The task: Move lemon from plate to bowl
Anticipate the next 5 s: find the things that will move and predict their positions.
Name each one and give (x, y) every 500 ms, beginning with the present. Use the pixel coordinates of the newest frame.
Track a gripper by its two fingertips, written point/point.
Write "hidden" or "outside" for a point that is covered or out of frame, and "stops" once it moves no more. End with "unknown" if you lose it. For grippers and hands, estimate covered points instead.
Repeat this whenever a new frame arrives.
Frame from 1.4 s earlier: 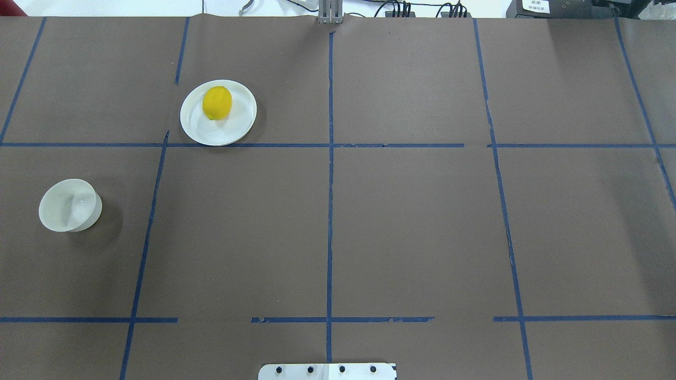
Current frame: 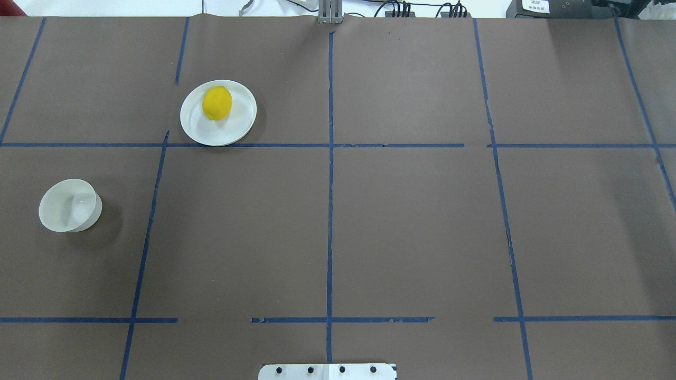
yellow lemon: (218, 102) (218, 102) (218, 102) (218, 102) (218, 102) (218, 102) (217, 102) (215, 99) (137, 140) (71, 188) (63, 206)
robot's left gripper: outside (62, 139)/(93, 147) (173, 139)/(207, 145) (194, 120)/(229, 126) (195, 113)/(230, 119) (199, 107)/(233, 112) (202, 100)/(232, 104) (197, 97)/(222, 99) (127, 134)/(155, 136) (55, 183)/(85, 188) (54, 202)/(83, 206)

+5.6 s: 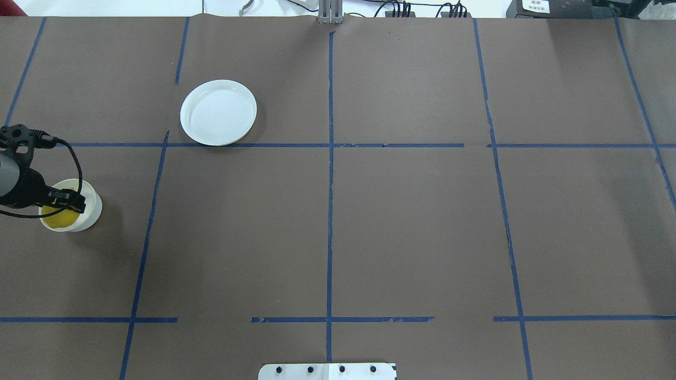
robot's left gripper: (51, 205)/(81, 208) (44, 205)/(81, 209) (10, 180)/(50, 190) outside outside outside outside outside stops

